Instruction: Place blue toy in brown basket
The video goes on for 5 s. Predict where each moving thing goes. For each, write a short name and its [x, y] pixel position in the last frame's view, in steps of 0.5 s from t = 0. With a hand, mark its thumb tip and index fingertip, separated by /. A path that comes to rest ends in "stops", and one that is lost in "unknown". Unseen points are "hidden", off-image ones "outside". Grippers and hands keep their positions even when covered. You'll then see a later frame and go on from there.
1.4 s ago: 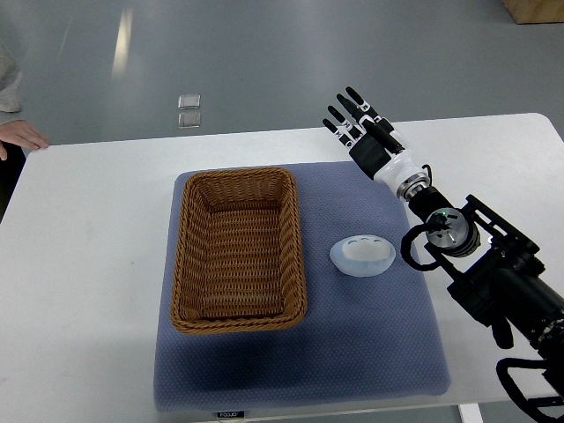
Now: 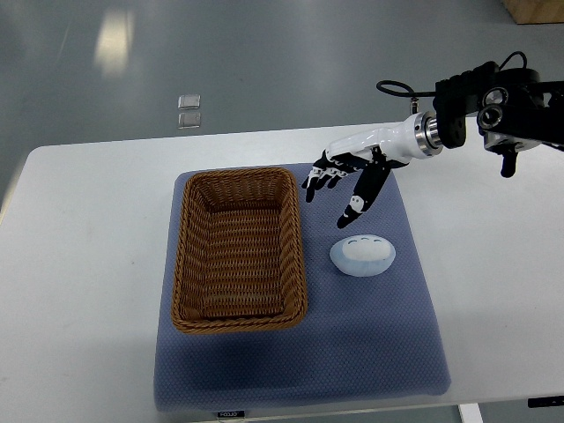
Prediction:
light blue plush toy: [362, 256] [362, 256] [361, 256] [357, 257] [357, 227] [307, 177] [264, 200] [253, 219] [256, 225] stops
five-fingered robot hand: [340, 225]/[309, 200] [358, 253]/[329, 229] [360, 272]/[335, 247] [353, 280]/[330, 256] [345, 237]/[330, 220] [296, 187]/[281, 166] [251, 209]/[238, 191] [241, 232]/[225, 213] [245, 241]/[227, 220] [268, 187]/[251, 159] [327, 128]/[314, 95]

